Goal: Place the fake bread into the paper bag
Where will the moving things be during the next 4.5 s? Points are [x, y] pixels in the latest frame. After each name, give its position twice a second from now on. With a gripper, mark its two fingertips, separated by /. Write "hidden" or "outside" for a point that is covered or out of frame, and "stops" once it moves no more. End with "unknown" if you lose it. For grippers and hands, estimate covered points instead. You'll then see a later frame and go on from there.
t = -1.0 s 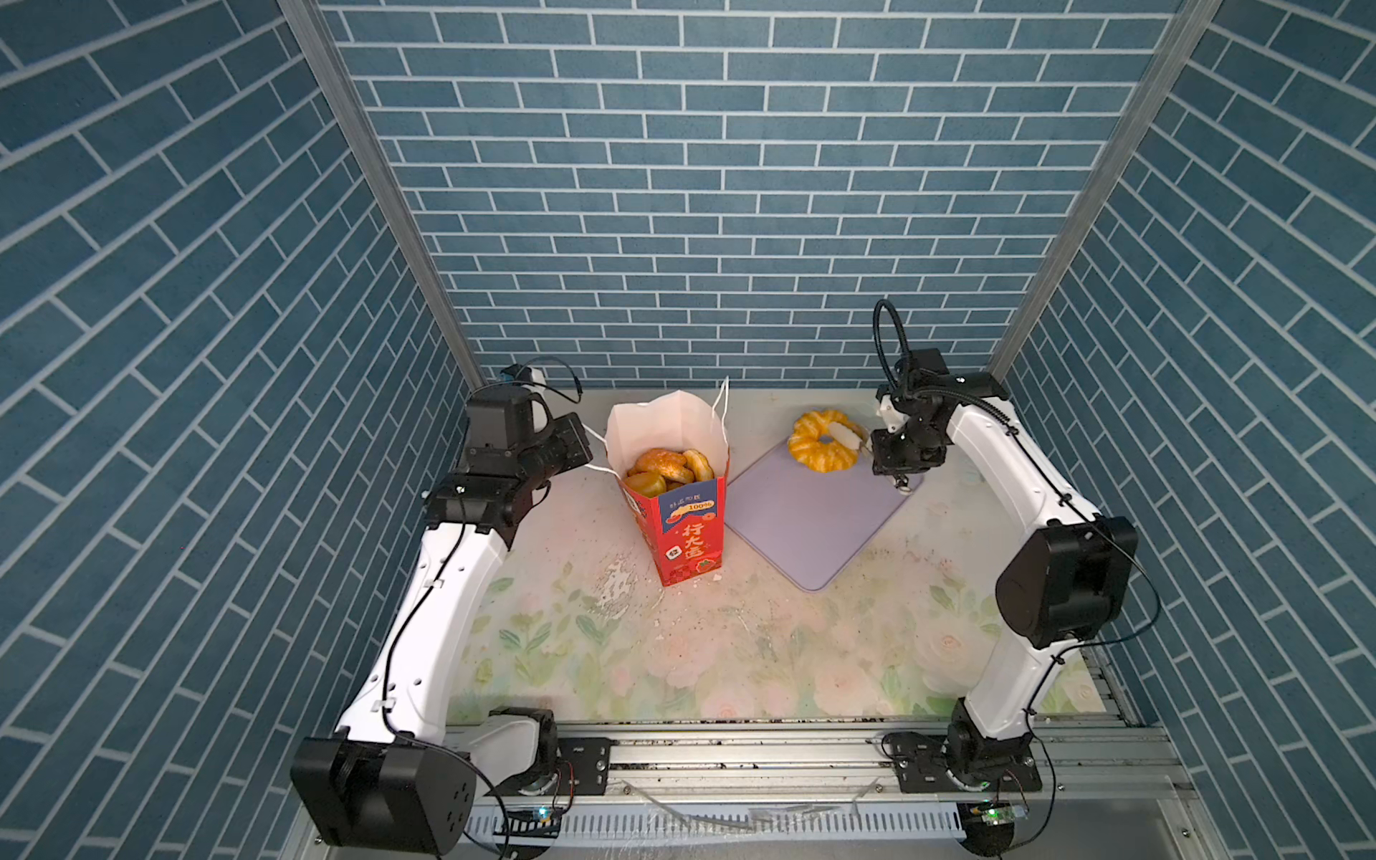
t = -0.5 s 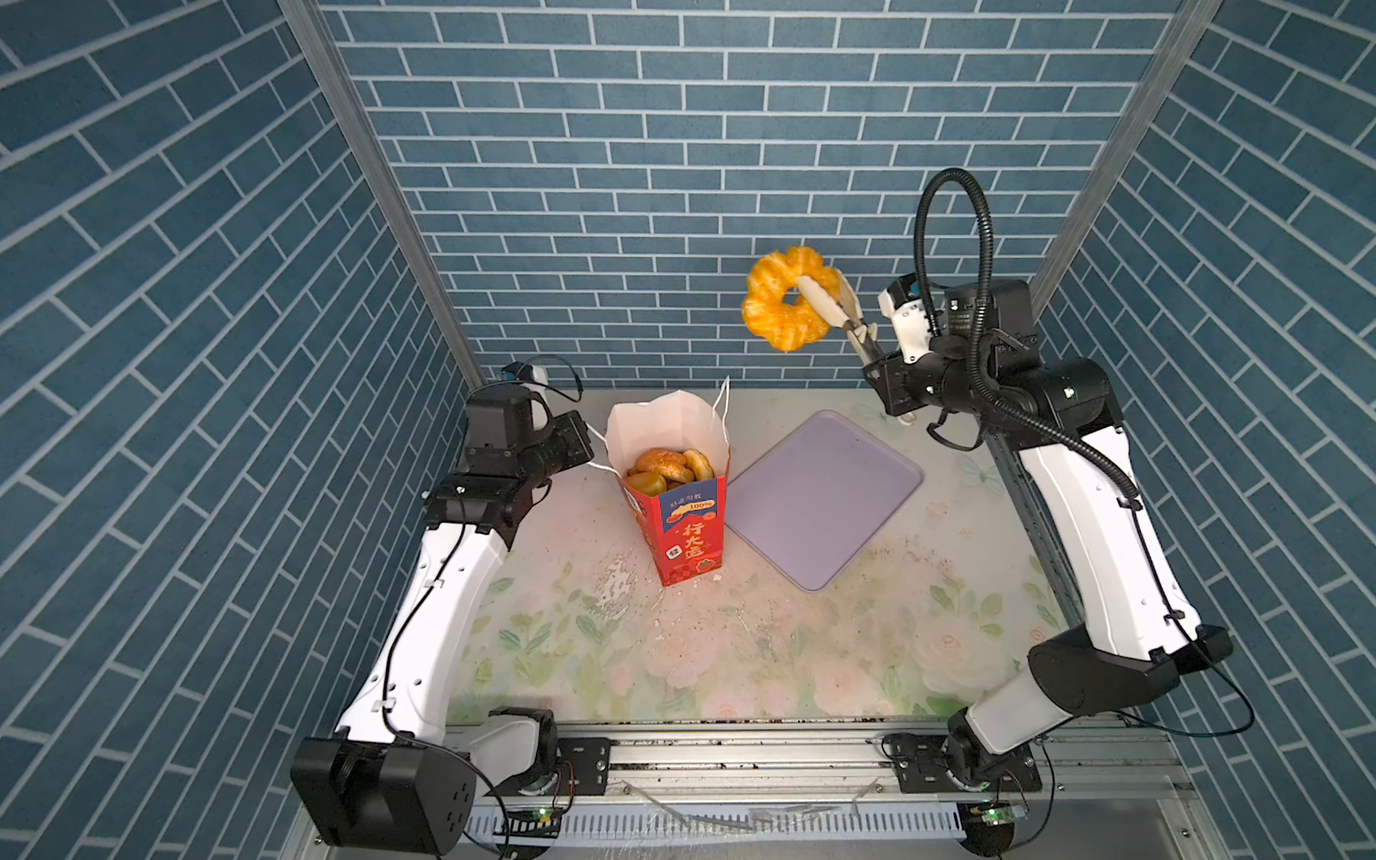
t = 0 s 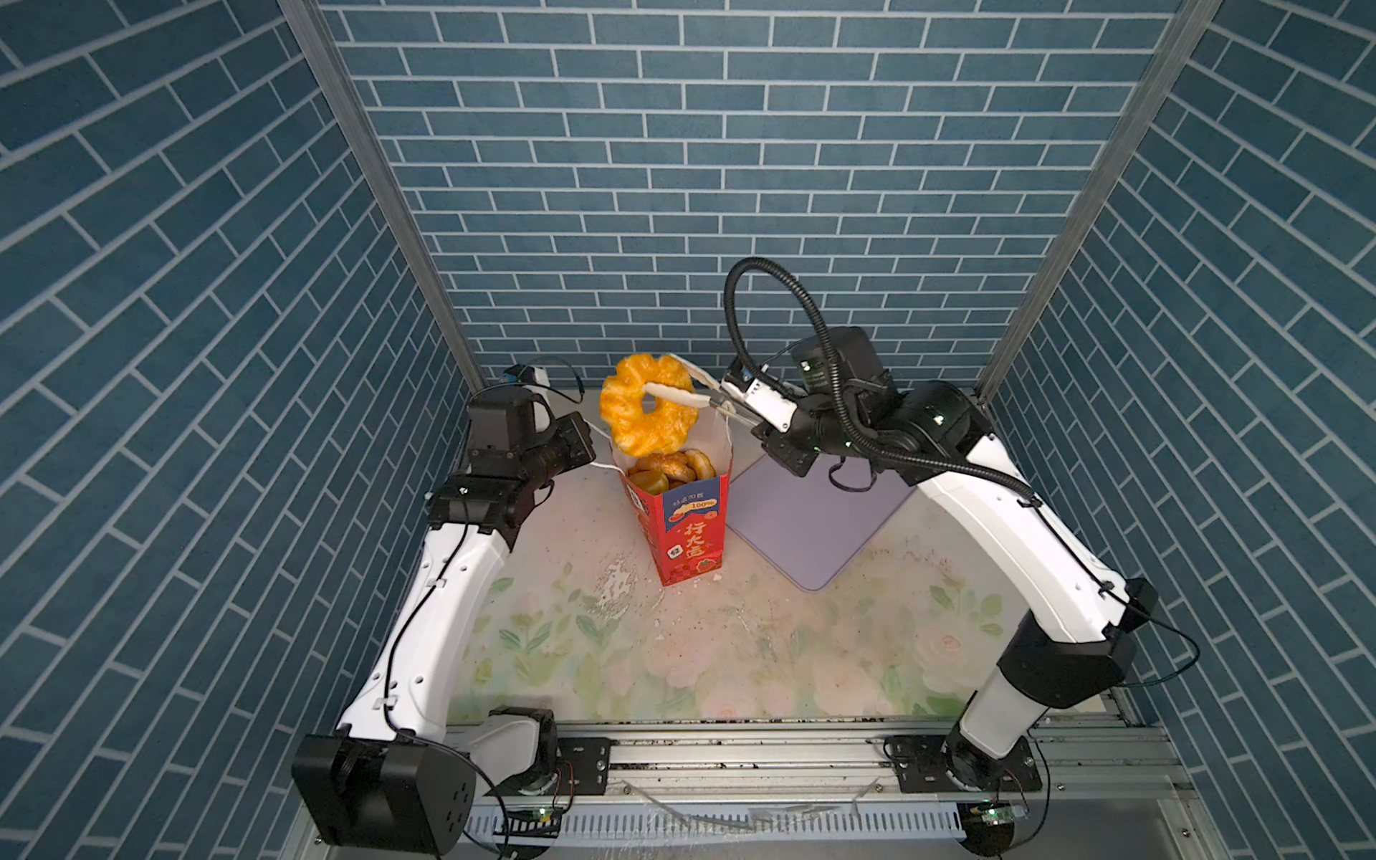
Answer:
ring-shaped fake bread: [647, 404] [671, 437] [679, 457] stops
metal tongs with cream tips: [720, 404] [726, 423] [731, 411] [849, 349] hidden hidden hidden [940, 563] stops
robot's left gripper: [588, 427]/[588, 427] [588, 427]/[588, 427] [588, 427]/[588, 427] [589, 428]/[589, 428] [550, 421]/[569, 415] [479, 420]/[515, 407] [468, 455]/[505, 440] [507, 537]/[542, 528] [542, 515]/[578, 514] [533, 503]/[585, 502]
robot's right gripper: [758, 430]/[768, 414] [763, 447]/[772, 429] [756, 435]/[770, 411] [859, 369]/[883, 357] [954, 490]/[976, 493] [941, 552]/[963, 559] [922, 554]/[975, 574] [940, 518]/[996, 534] [918, 519]/[970, 528] [916, 505]/[968, 513]

